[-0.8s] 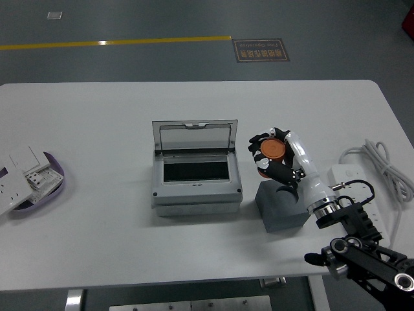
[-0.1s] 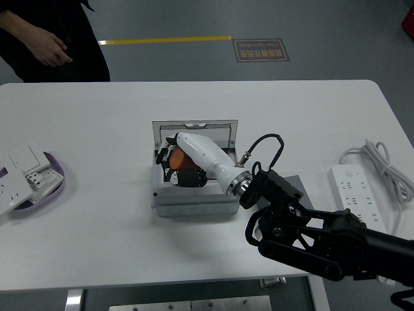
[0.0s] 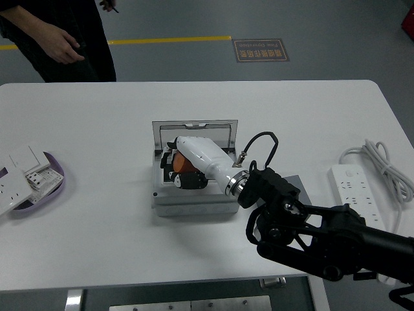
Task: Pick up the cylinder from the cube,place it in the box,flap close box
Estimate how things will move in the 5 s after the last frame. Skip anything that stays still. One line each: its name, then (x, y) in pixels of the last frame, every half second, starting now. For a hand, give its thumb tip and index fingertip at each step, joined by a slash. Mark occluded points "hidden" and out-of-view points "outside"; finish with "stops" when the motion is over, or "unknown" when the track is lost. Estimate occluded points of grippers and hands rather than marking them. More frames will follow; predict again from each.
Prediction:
orange cylinder: (188, 163) (202, 169) (198, 171) (198, 175) stops
transparent hinged box lid: (195, 136) (195, 136) (195, 136) (195, 137) (195, 137) (195, 143) (197, 167) stops
white and black robot hand: (171, 175)/(166, 148) (188, 179)/(182, 157) (177, 181)/(175, 160) (175, 150)/(177, 130) (173, 132)/(177, 115) (176, 147)/(179, 130) (180, 178)/(180, 163) (226, 128)/(227, 115) (346, 75)/(342, 66) (362, 79)/(361, 73) (375, 80)/(386, 67)
human hand on the left: (79, 46)/(84, 59) (146, 60)/(151, 69) (164, 108)/(144, 134) (173, 121)/(151, 151) (172, 122)/(153, 152) (173, 125)/(153, 152) (166, 128)/(138, 154) (41, 36)/(22, 58) outside outside outside
human hand on the right: (102, 5)/(108, 10) (228, 39)/(234, 43) (221, 106)/(242, 128) (219, 119)/(242, 147) (219, 119)/(240, 152) (219, 122)/(246, 145) (224, 132)/(250, 155) (154, 71)/(159, 76) outside outside outside

